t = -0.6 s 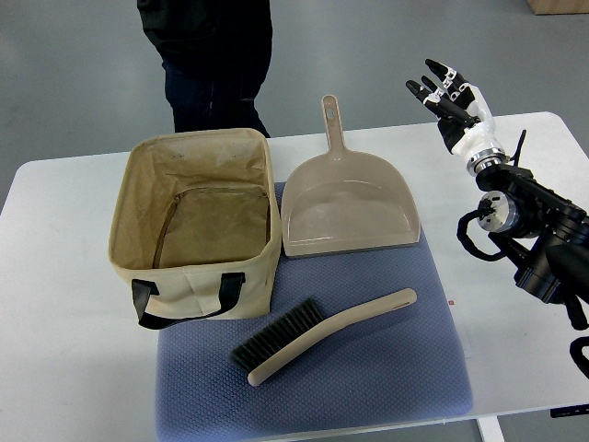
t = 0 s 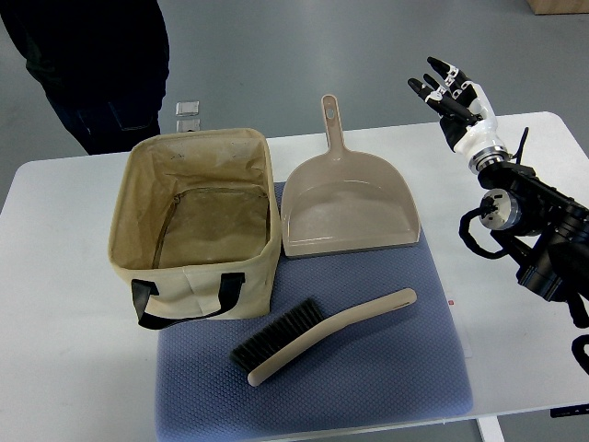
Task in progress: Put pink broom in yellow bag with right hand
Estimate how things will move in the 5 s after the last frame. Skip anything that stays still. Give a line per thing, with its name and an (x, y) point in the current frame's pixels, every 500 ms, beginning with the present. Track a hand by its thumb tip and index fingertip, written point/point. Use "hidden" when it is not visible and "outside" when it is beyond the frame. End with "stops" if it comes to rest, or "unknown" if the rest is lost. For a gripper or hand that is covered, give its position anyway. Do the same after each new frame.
pinkish-beige hand broom with black bristles: (315, 334) (315, 334) (315, 334) (315, 334) (315, 334) (315, 334) (315, 334) (314, 335) (316, 330) (339, 296) (411, 173)
white and black five-fingered robot hand: (428, 99)/(410, 81) (428, 87)/(409, 70) (426, 95)/(404, 75) (412, 184)/(383, 148) (404, 260)/(368, 229) (389, 309)/(350, 284) (375, 329)/(338, 307) (369, 322)/(338, 306) (367, 309)/(346, 298) (392, 270)/(372, 261) (465, 160)/(446, 147)

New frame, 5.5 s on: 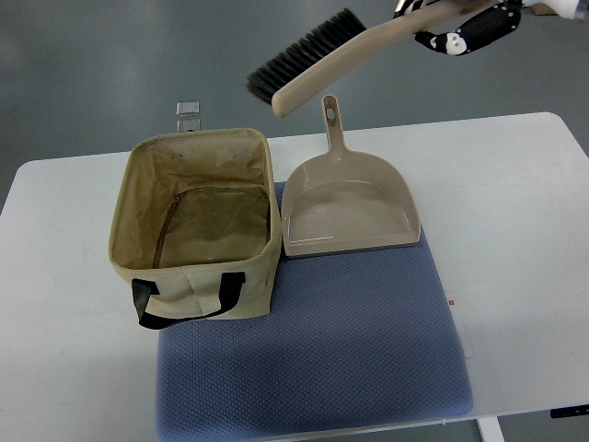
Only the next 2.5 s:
pinkish-beige hand broom with black bristles: (352, 53) (269, 132) (185, 211) (216, 222) stops
white and black five-fingered robot hand: (416, 37)/(396, 18) (325, 103)/(303, 91) (234, 169)/(211, 164) (256, 170)/(220, 145) (309, 111)/(297, 66) (371, 105)/(351, 85)

